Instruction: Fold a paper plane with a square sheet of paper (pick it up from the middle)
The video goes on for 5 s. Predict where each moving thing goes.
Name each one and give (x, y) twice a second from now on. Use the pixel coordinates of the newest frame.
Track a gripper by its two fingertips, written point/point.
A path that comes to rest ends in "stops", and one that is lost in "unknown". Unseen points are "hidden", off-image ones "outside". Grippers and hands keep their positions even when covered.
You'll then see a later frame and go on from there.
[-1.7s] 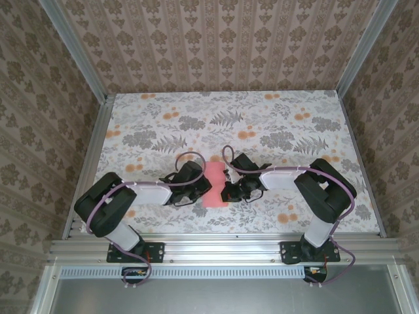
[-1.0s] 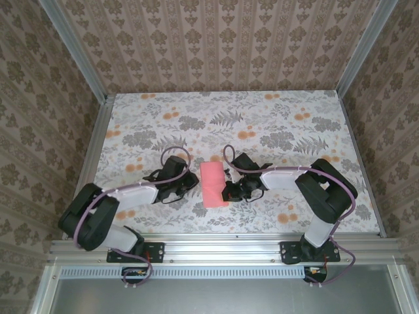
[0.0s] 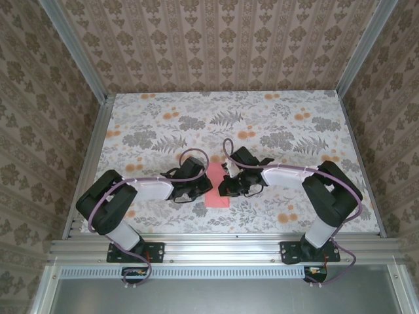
robot's left gripper: (209, 187)/(210, 187) (209, 187)/(210, 187) (208, 187)/(209, 187) (208, 188)/(209, 187) (208, 188)/(209, 187) (207, 177)/(211, 175) (215, 184)/(217, 184) (214, 189)/(216, 188) stops
robot's right gripper: (219, 195)/(220, 195) (217, 198)/(218, 198) (219, 199)/(220, 199) (223, 205)/(224, 205) (225, 207)/(226, 207) (227, 181)/(234, 182) (224, 182)/(231, 184) (224, 185)/(232, 188) (224, 188)/(230, 189) (223, 187)/(228, 189) (223, 189)/(225, 190)

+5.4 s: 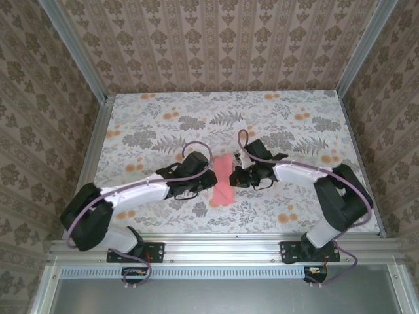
pink sheet of paper: (223, 180) (233, 180) (243, 180) (241, 180) (240, 181) (239, 181) (238, 182) stops
robot's left gripper: (209, 181)/(214, 179) (186, 179)/(192, 176) (176, 180)/(183, 176) (178, 183)/(186, 179) (217, 173)/(223, 171) (223, 178)/(228, 177) (225, 175)/(229, 174) (220, 172)/(227, 171) (228, 186)/(239, 192) (219, 182)/(222, 182) (229, 182)/(231, 182)
robot's right gripper: (229, 184)/(230, 184) (268, 160)/(268, 160) (238, 184)/(239, 184) (224, 191)/(233, 189) (244, 172)/(251, 173) (249, 181)/(254, 183) (248, 190)/(251, 192) (246, 191)/(253, 193) (247, 178)/(253, 181) (247, 183)/(252, 187) (247, 186)/(253, 190)

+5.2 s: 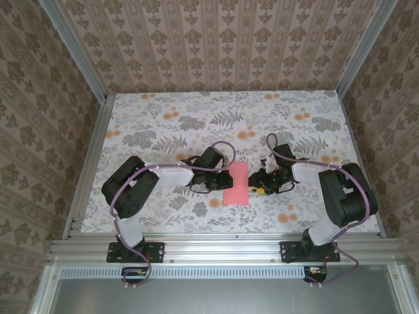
robot's left gripper: (229, 185)/(231, 185) (228, 187)/(230, 187) (228, 188)/(230, 187) (228, 188)/(230, 187) (226, 187)/(233, 187) (233, 195)/(244, 204) (237, 193)/(248, 203) (238, 195)/(241, 197) (235, 198)/(235, 198) (236, 197)/(236, 197) (233, 192)/(233, 192)
robot's right gripper: (247, 187)/(253, 190) (244, 187)/(250, 191) (242, 186)/(248, 190) (239, 183)/(244, 187) (242, 184)/(242, 184) (242, 184)/(242, 185) (242, 184)/(242, 185) (242, 185)/(242, 185) (244, 177)/(247, 179) (238, 170)/(238, 171) (237, 178)/(237, 178)

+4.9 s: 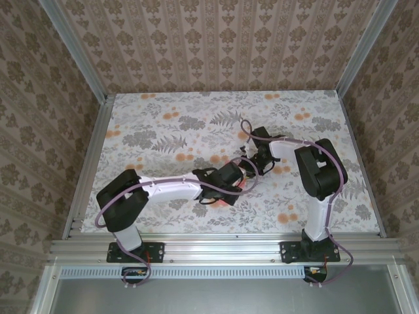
robot's left gripper: (234, 194)/(234, 194) (231, 187)/(232, 187) (228, 186)/(228, 186) (231, 185)/(231, 185) stops
robot's right gripper: (236, 177)/(237, 177) (237, 178)/(238, 178) (237, 179)/(237, 179) (237, 179)/(238, 179) (242, 161)/(245, 161) (249, 177)/(250, 178) (245, 169)/(246, 170) (245, 174)/(246, 175) (246, 177)/(247, 178) (242, 183)/(243, 183) (239, 183)/(240, 183)

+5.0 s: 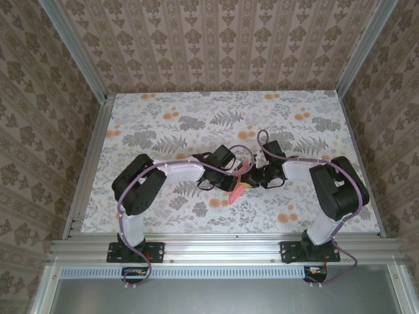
robot's right gripper: (239, 182)/(240, 183) (241, 186)/(242, 186) (245, 181)/(245, 181) (246, 180)/(247, 180) (247, 179)/(248, 179) (243, 180)/(244, 180) (241, 185)/(241, 185) (239, 192)/(239, 192) (239, 193)/(240, 193) (236, 196)/(236, 196) (234, 195)/(234, 195)

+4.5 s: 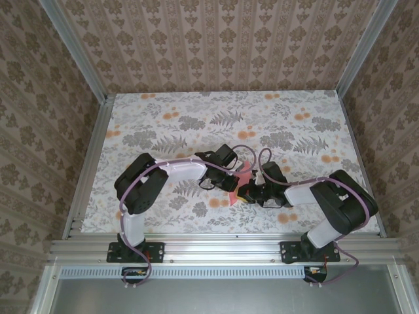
robot's right gripper: (236, 196)/(236, 196) (234, 195)/(234, 195) (231, 197)/(232, 197) (234, 200)/(234, 200) (231, 200)/(231, 200) (230, 200)/(231, 200) (232, 202)/(233, 202) (237, 192)/(238, 192) (240, 185)/(240, 185) (243, 184)/(243, 184) (246, 179)/(246, 179)

